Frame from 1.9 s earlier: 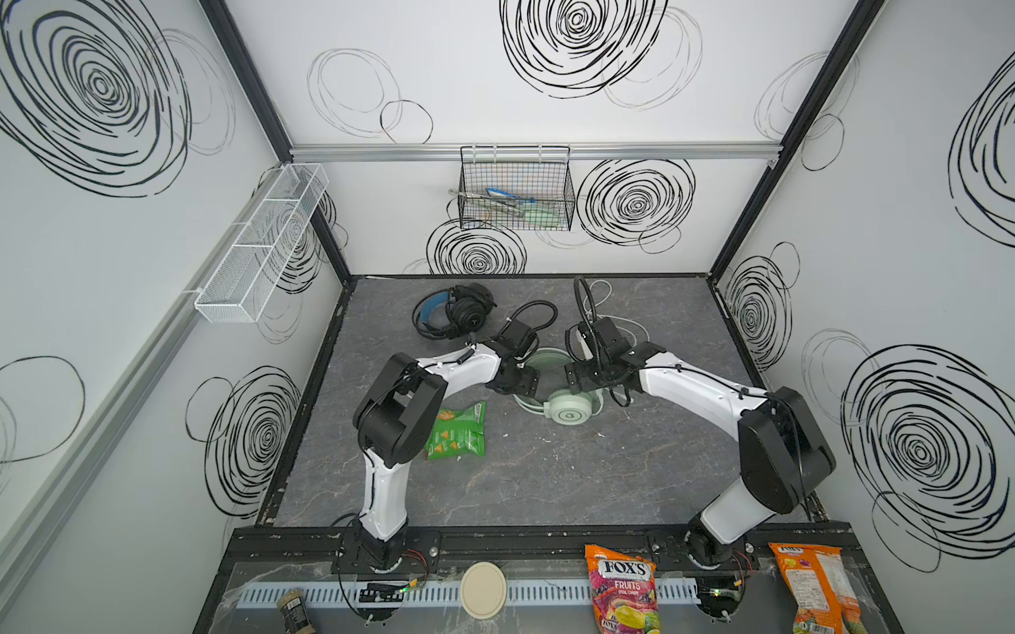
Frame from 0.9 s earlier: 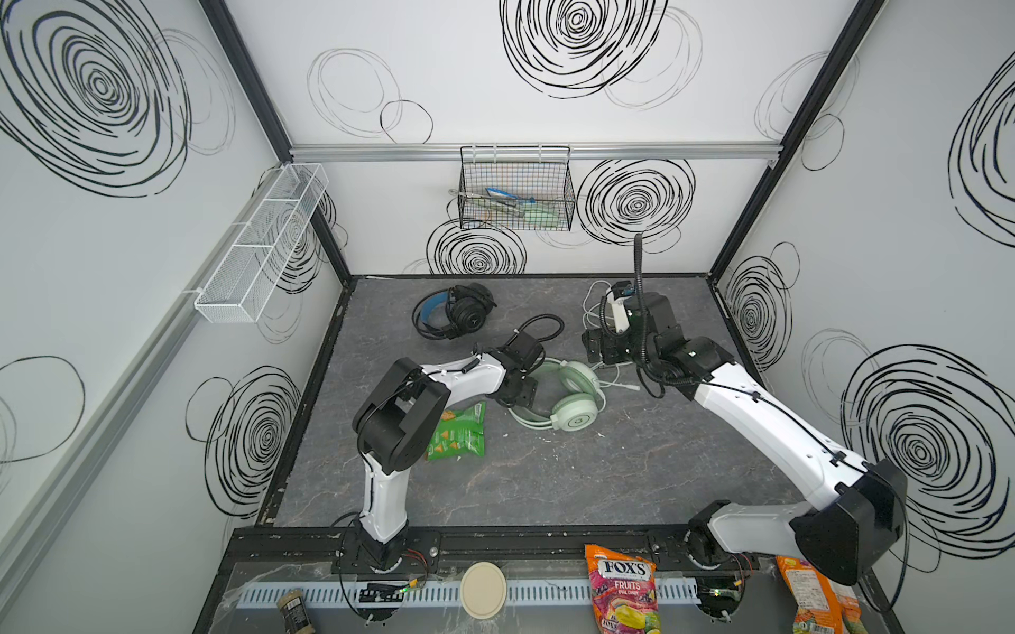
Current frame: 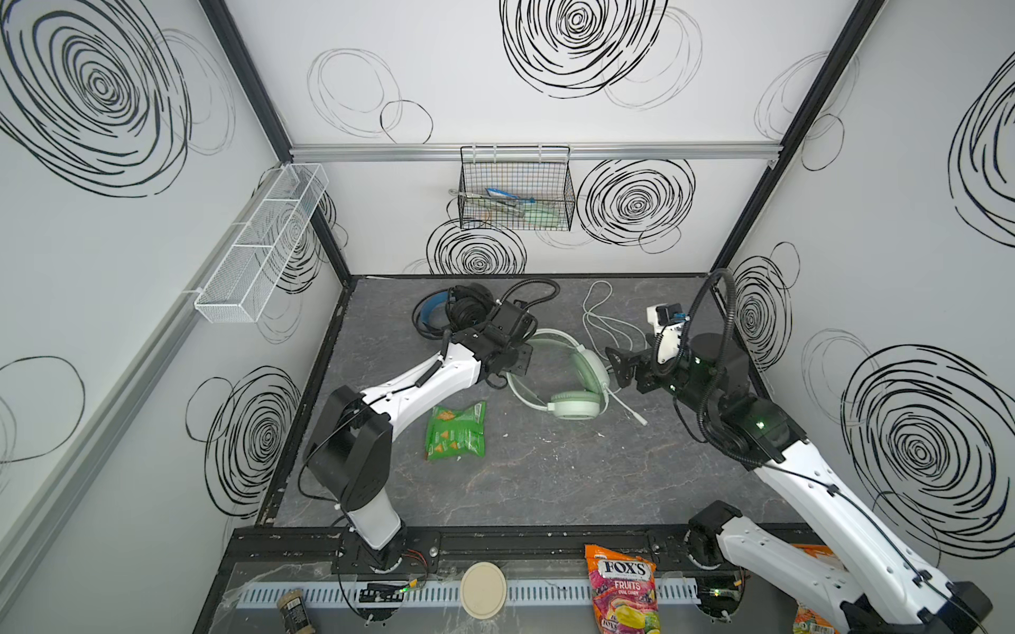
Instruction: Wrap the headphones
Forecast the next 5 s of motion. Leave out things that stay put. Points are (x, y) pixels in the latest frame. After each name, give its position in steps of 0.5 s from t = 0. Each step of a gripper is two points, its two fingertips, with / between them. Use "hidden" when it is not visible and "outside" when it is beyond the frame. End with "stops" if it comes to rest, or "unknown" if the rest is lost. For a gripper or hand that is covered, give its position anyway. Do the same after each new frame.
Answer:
mint green headphones with cable: (565, 376) (535, 324) (524, 286) (527, 275) (531, 265) (506, 266) (512, 338) (527, 371) (560, 403) (590, 431) (608, 442)
robot's left gripper: (515, 353)/(516, 353) (457, 294)/(459, 294) (462, 265)/(464, 265) (475, 262)/(476, 262) (473, 254)/(474, 254) (440, 266)/(441, 266) (453, 320)/(454, 320) (467, 340)/(469, 341) (513, 355)/(515, 356) (546, 361)/(548, 362) (571, 362)/(572, 363)
robot's right gripper: (607, 349)/(645, 335) (636, 341)/(674, 323) (602, 372)/(628, 344) (581, 372)/(606, 344) (586, 361)/(590, 356) (644, 346)/(644, 345) (689, 282)/(690, 282) (646, 272)/(647, 271) (560, 303)/(561, 302) (582, 288)/(584, 286) (582, 282)/(607, 256)

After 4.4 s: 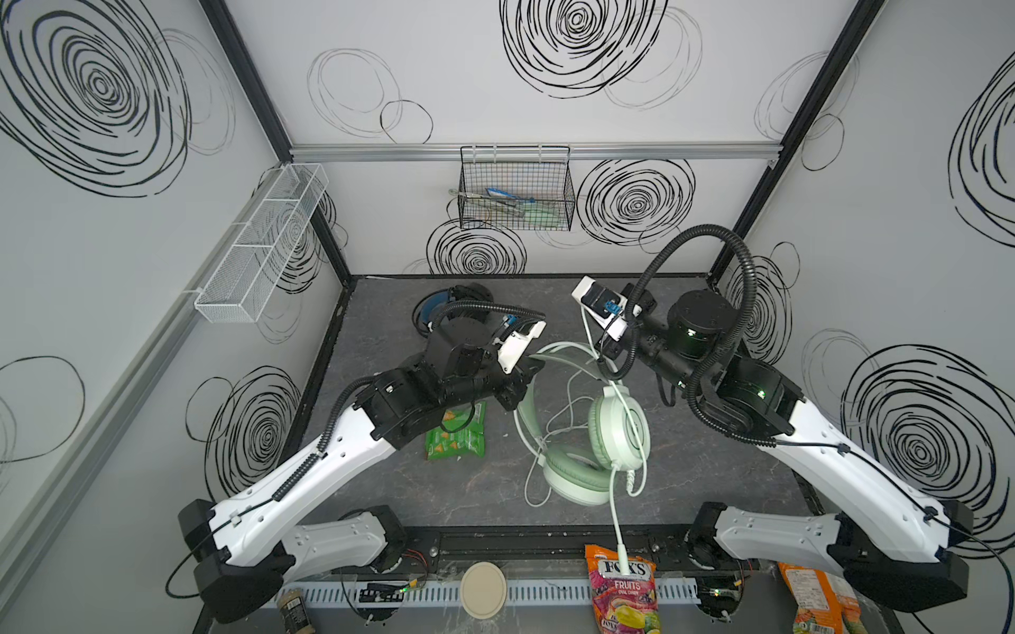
mint green headphones with cable: (587, 428) (604, 444) (622, 436) (589, 429) (587, 376) (578, 279) (560, 186) (532, 207) (518, 232) (517, 272) (538, 317)
robot's left gripper: (543, 363)/(544, 364) (567, 364)/(568, 365) (584, 346)/(585, 347) (594, 317)/(594, 318) (584, 282)/(584, 283) (557, 241)/(558, 241) (489, 191)/(490, 190) (454, 222)/(456, 221) (442, 220)/(444, 219) (452, 245)/(454, 246) (471, 280)/(473, 281)
robot's right gripper: (578, 290)/(578, 289) (581, 285)/(603, 262) (587, 273)/(615, 246) (579, 275)/(605, 250) (566, 292)/(589, 270) (545, 320)/(558, 306) (559, 357)/(574, 342) (654, 332)/(676, 319) (672, 318)/(696, 303) (691, 244)/(718, 235) (651, 222)/(674, 213)

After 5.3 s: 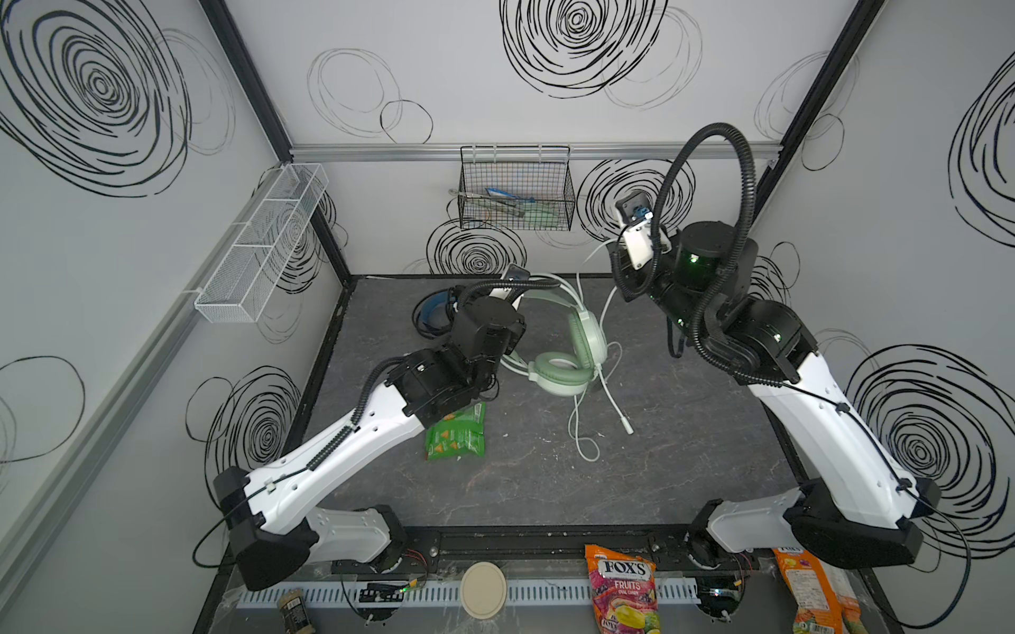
mint green headphones with cable: (558, 339) (559, 327) (556, 309) (566, 292) (561, 277) (559, 257) (559, 236) (553, 246) (557, 245) (555, 230) (549, 209)
robot's left gripper: (497, 294)/(499, 295) (495, 292)/(497, 292) (492, 278)/(493, 278) (500, 265)/(501, 265) (488, 254)/(490, 254) (483, 248)/(485, 248) (488, 235)/(490, 234) (479, 242)/(481, 241) (483, 240)/(484, 239) (484, 226)/(486, 226) (474, 212)/(476, 212)
robot's right gripper: (609, 239)/(630, 227) (590, 266)/(608, 249) (629, 269)/(648, 253) (606, 273)/(626, 256) (635, 270)/(654, 254) (626, 267)/(647, 251) (568, 301)/(589, 286) (574, 308)/(596, 291) (600, 323)/(626, 300) (593, 326)/(617, 304) (585, 348)/(618, 319)

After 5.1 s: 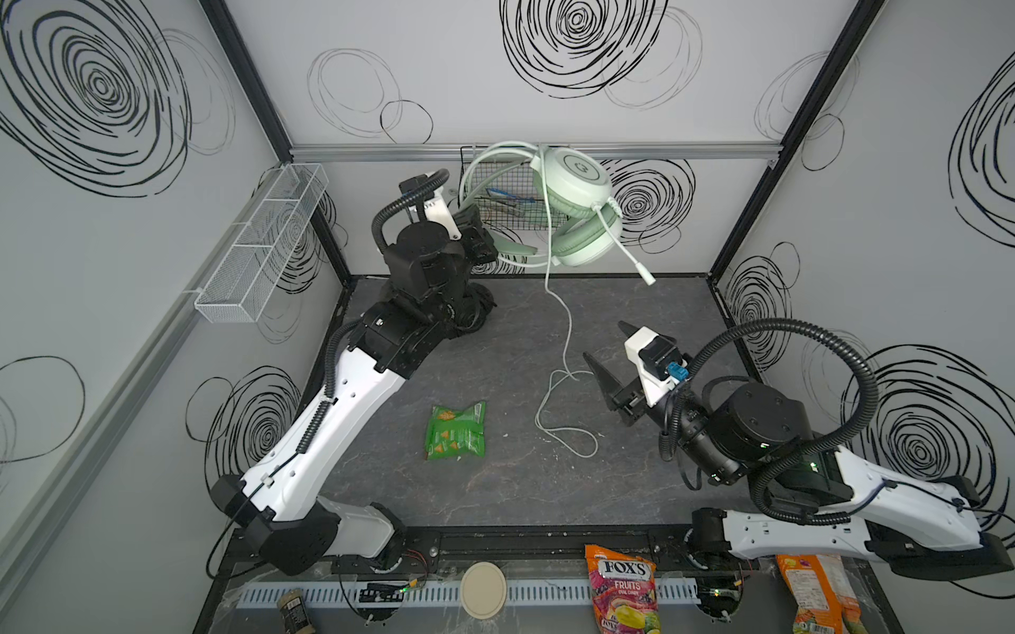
mint green headphones with cable: (549, 206) (533, 208) (536, 223) (550, 237) (561, 256) (564, 294) (575, 325) (586, 360) (588, 380) (609, 428) (607, 448)
robot's left gripper: (472, 208)/(474, 207) (467, 218)/(468, 217) (473, 232)/(474, 231) (486, 240)/(487, 240) (499, 244)/(500, 243) (500, 264)/(502, 264) (512, 273)/(513, 274) (525, 303)/(526, 304) (529, 323)/(530, 324) (554, 340)/(555, 341) (557, 362)/(558, 364)
robot's right gripper: (585, 353)/(618, 325) (581, 360)/(619, 333) (559, 354)/(588, 330) (549, 346)/(572, 329) (571, 327)/(573, 326) (593, 309)/(594, 308) (612, 302)/(613, 302) (613, 283)/(614, 283) (609, 288)/(611, 286) (616, 283)/(622, 280) (615, 280)/(628, 274)

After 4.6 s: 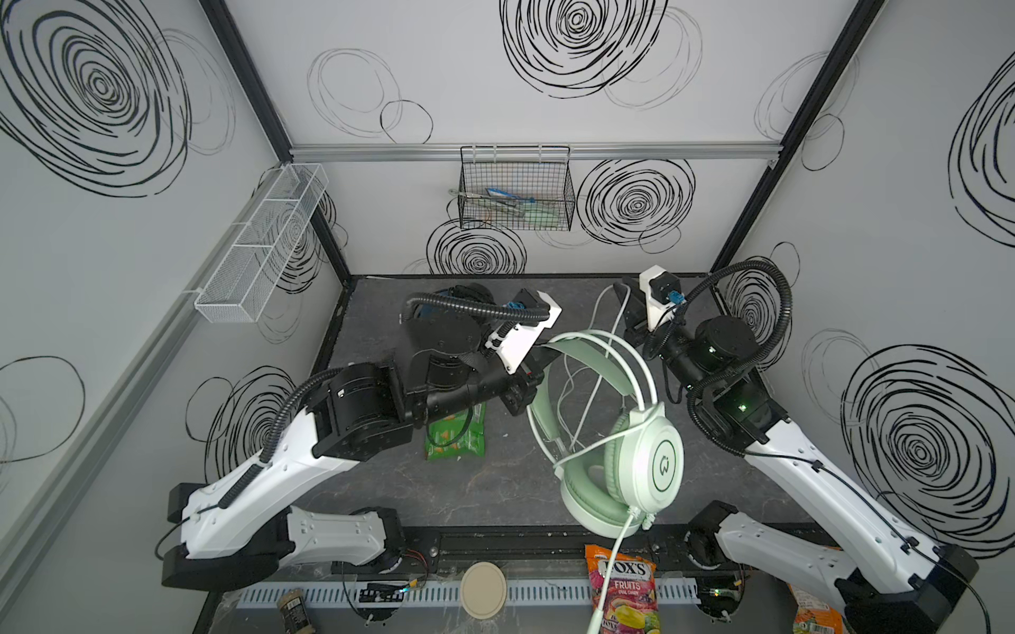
mint green headphones with cable: (614, 439) (605, 450) (598, 455) (593, 446) (571, 409) (548, 362) (543, 323) (532, 287) (521, 254) (528, 236) (557, 245)
robot's left gripper: (560, 348)/(562, 349) (556, 363)/(557, 364) (551, 366)/(553, 367) (547, 366)/(548, 367) (510, 351)/(511, 352) (489, 323)/(490, 323) (479, 289)/(481, 290) (466, 254)/(467, 255) (451, 222)/(452, 222) (462, 206)/(464, 206) (484, 230)/(486, 230)
robot's right gripper: (617, 282)/(625, 278) (615, 279)/(628, 274) (617, 272)/(628, 267) (631, 247)/(643, 243) (640, 227)/(641, 227) (614, 249)/(615, 248) (608, 281)/(609, 281) (602, 306)/(603, 305) (602, 314)/(603, 313) (594, 314)/(597, 312) (574, 318)/(578, 316)

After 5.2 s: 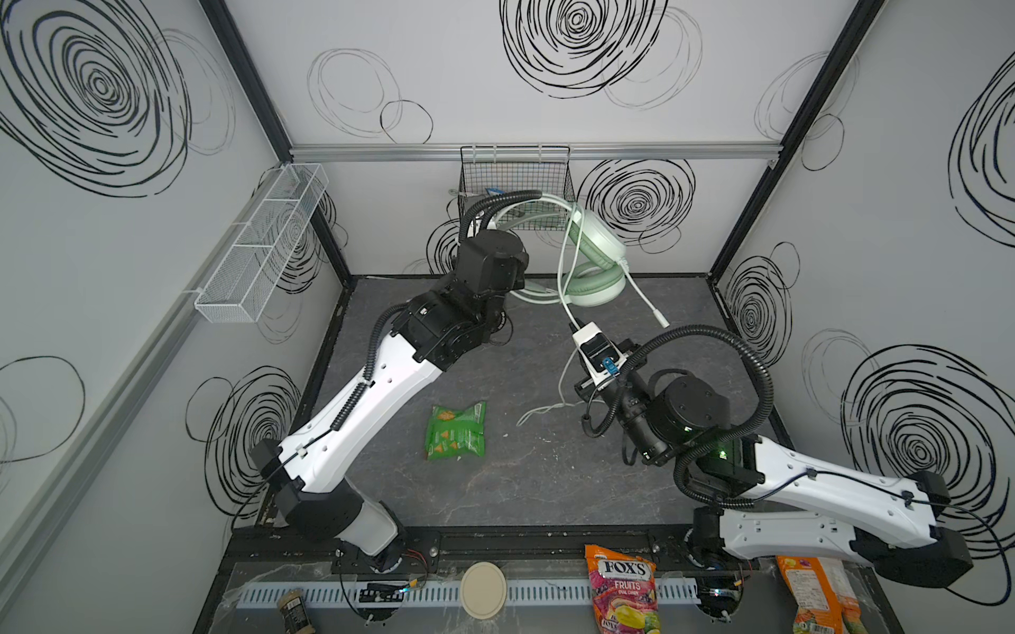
robot's left gripper: (491, 243)/(492, 242) (488, 243)/(490, 243) (490, 246)/(492, 245) (482, 245)/(483, 245) (488, 240)/(490, 240) (494, 240)/(496, 240) (502, 247)/(504, 247) (502, 247)/(504, 247) (506, 254)/(508, 254) stops
robot's right gripper: (572, 323)/(576, 321) (586, 330)/(592, 327) (592, 332)/(620, 323) (614, 326)/(627, 350) (575, 370)/(580, 409) (566, 381)/(572, 421) (550, 375)/(557, 413) (540, 378)/(549, 414) (533, 378)/(542, 410) (526, 380)/(532, 405) (538, 385)/(539, 386)

